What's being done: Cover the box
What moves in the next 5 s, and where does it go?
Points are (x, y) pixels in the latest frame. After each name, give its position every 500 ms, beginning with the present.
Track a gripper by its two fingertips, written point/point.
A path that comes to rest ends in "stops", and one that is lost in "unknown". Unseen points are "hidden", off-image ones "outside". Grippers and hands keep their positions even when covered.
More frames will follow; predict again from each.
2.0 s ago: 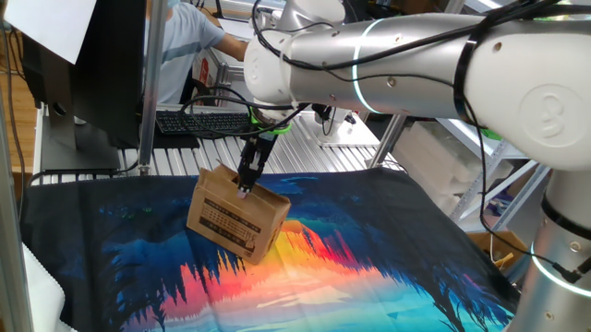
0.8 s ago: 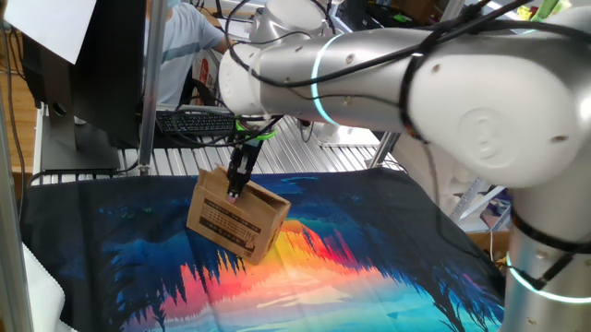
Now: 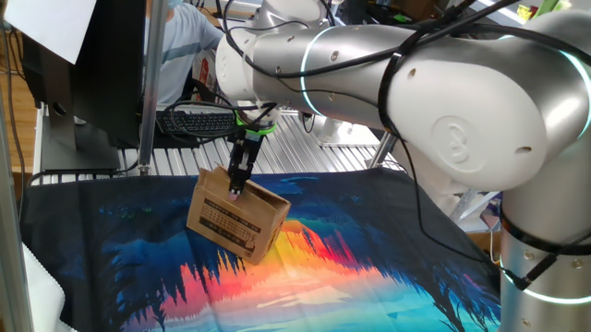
gripper: (235, 172)/(232, 194) (235, 172)/(232, 195) (234, 173)/(232, 193) (233, 174)/(232, 193) (232, 178)/(231, 192) (232, 179)/(231, 193) (230, 182)/(230, 192) (230, 179)/(230, 194) (232, 176)/(232, 193) (226, 172)/(228, 188) (220, 167)/(223, 183)

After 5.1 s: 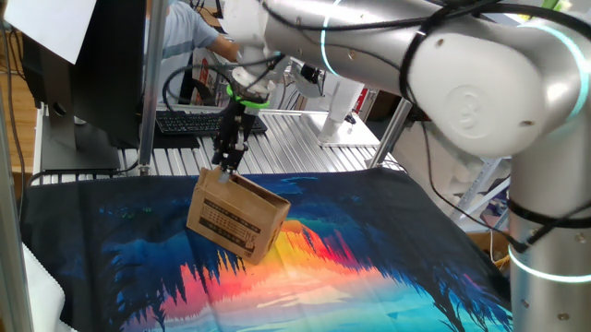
gripper: (214, 162)/(219, 176) (210, 162)/(220, 177) (204, 169)/(213, 179) (205, 172)/(215, 182) (209, 166)/(219, 176) (210, 172)/(221, 182) (214, 176)/(227, 185) (223, 178)/(237, 185) (220, 180)/(233, 187) (212, 190)/(224, 197) (213, 190)/(225, 199)

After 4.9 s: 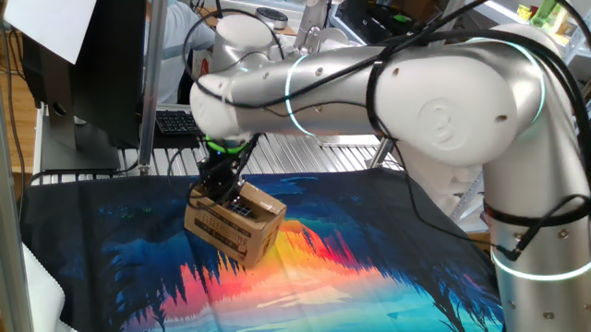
gripper: (211, 196)/(223, 204) (218, 180)/(230, 188) (223, 170)/(235, 178) (223, 172)/(235, 180) (225, 171)/(234, 181) (227, 166)/(233, 183) (231, 171)/(230, 182) (222, 179)/(218, 189) (221, 182)/(219, 192) (223, 185)/(221, 195) (224, 171)/(226, 184)

